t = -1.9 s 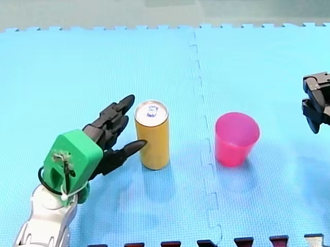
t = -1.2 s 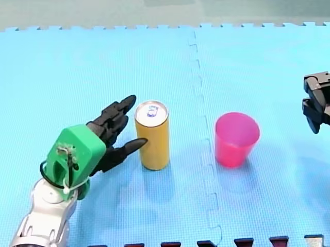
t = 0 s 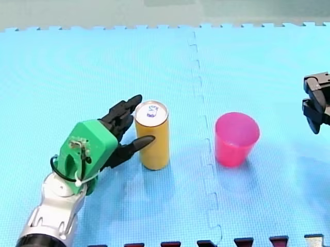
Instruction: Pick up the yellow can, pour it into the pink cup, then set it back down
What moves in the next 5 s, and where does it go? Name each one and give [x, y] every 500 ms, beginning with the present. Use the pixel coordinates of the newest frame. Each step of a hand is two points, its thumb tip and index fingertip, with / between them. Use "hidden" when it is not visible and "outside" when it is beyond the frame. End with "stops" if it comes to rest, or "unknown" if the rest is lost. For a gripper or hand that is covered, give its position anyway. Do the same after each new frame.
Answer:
left robot hand: [154, 138]/[141, 96] [158, 152]/[145, 104] [160, 152]/[149, 101] [157, 148]/[147, 98] [142, 149]/[131, 102] [140, 153]/[129, 107] [145, 155]/[133, 109] [145, 152]/[134, 106] [143, 151]/[133, 105] [144, 152]/[135, 105] [146, 154]/[136, 106]
right robot hand: [317, 133]/[322, 113] [316, 133]/[322, 112] [315, 133]/[321, 112] [316, 132]/[322, 112] [318, 131]/[324, 110] [319, 131]/[325, 110] [320, 132]/[326, 111] [321, 131]/[327, 110] stops

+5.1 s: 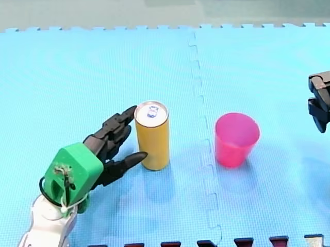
yellow can: [153, 135] [153, 135] [153, 135] [153, 135] [153, 135] [155, 135] [161, 136] [155, 133] [151, 127] [150, 129] [154, 89]
left robot hand: [146, 154]/[137, 107] [147, 154]/[138, 108] [151, 152]/[140, 107] [155, 149]/[138, 102] [161, 146]/[143, 98] [171, 146]/[154, 96] [177, 148]/[164, 99] [171, 130]/[157, 93] [168, 124]/[150, 88] [166, 125]/[151, 89] [173, 83]/[155, 45]
right robot hand: [323, 132]/[328, 111] [323, 132]/[328, 111] [323, 133]/[328, 112] [323, 134]/[328, 113] [323, 134]/[328, 114] [320, 135]/[326, 114] [319, 135]/[324, 114] [318, 135]/[323, 115] [320, 136]/[325, 115] [319, 136]/[325, 116] [314, 138]/[320, 117]

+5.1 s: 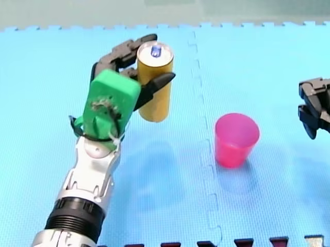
yellow can: [155, 81] [154, 80] [162, 87] [180, 95] [185, 97] [186, 98] [188, 98] [189, 94] [187, 92] [183, 90] [181, 87]
left robot hand: [174, 75]/[156, 36] [178, 72]/[158, 35] [186, 80]/[169, 45] [203, 88]/[190, 53] [208, 92]/[196, 54] [209, 95]/[199, 57] [215, 102]/[208, 60] [218, 104]/[214, 57] [215, 107]/[216, 60] [212, 110]/[217, 62] [210, 111]/[218, 62]
right robot hand: [313, 138]/[319, 117] [312, 138]/[319, 117] [310, 138]/[317, 118] [309, 139]/[315, 118] [308, 140]/[314, 119] [306, 141]/[313, 120] [305, 141]/[312, 120] [303, 141]/[311, 120] [301, 142]/[309, 120] [300, 142]/[307, 119] [298, 142]/[306, 119]

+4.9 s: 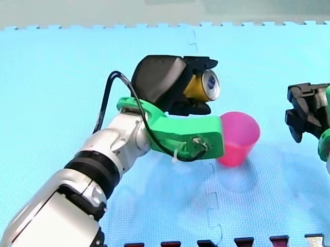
yellow can: [180, 87] [184, 85] [192, 86] [196, 82] [196, 80] [183, 82] [161, 79] [140, 81] [118, 95] [113, 102] [124, 105]
left robot hand: [210, 111]/[217, 62] [211, 111]/[223, 63] [219, 115]/[235, 67] [226, 111]/[245, 65] [226, 108]/[245, 61] [213, 105]/[222, 54] [190, 95]/[185, 40] [170, 92]/[154, 40] [145, 97]/[116, 51] [137, 101]/[104, 58] [144, 102]/[111, 62]
right robot hand: [299, 142]/[306, 119] [295, 143]/[304, 119] [286, 144]/[291, 122] [268, 130]/[284, 108] [274, 127]/[291, 104] [289, 134]/[297, 108] [303, 142]/[308, 118] [305, 142]/[309, 118] [308, 141]/[312, 118] [310, 141]/[313, 118] [311, 142]/[315, 119]

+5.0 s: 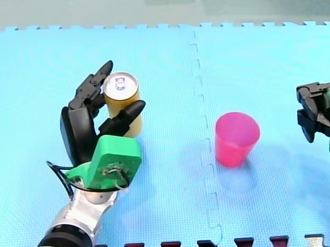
yellow can: [124, 105] [131, 112] [135, 115] [140, 119] [142, 121] [145, 122] stops
left robot hand: [144, 102]/[111, 62] [149, 106]/[118, 68] [153, 109]/[123, 72] [159, 112]/[129, 76] [161, 116]/[132, 78] [164, 119]/[132, 79] [166, 126]/[125, 78] [167, 128]/[126, 79] [166, 143]/[131, 84] [162, 162]/[132, 92] [153, 157]/[118, 90]
right robot hand: [311, 142]/[315, 119] [312, 142]/[315, 119] [313, 142]/[316, 119] [314, 142]/[317, 119] [314, 142]/[317, 119] [315, 142]/[318, 119] [315, 142]/[318, 119] [315, 142]/[318, 119] [315, 140]/[318, 118] [315, 138]/[319, 116] [316, 137]/[320, 115]

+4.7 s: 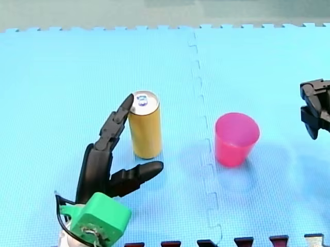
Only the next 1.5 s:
left robot hand: [162, 164]/[133, 95] [149, 153]/[111, 88] [135, 142]/[90, 81] [133, 143]/[85, 80]
right robot hand: [315, 138]/[319, 116] [317, 137]/[321, 115] [319, 135]/[324, 114] [320, 135]/[325, 114]

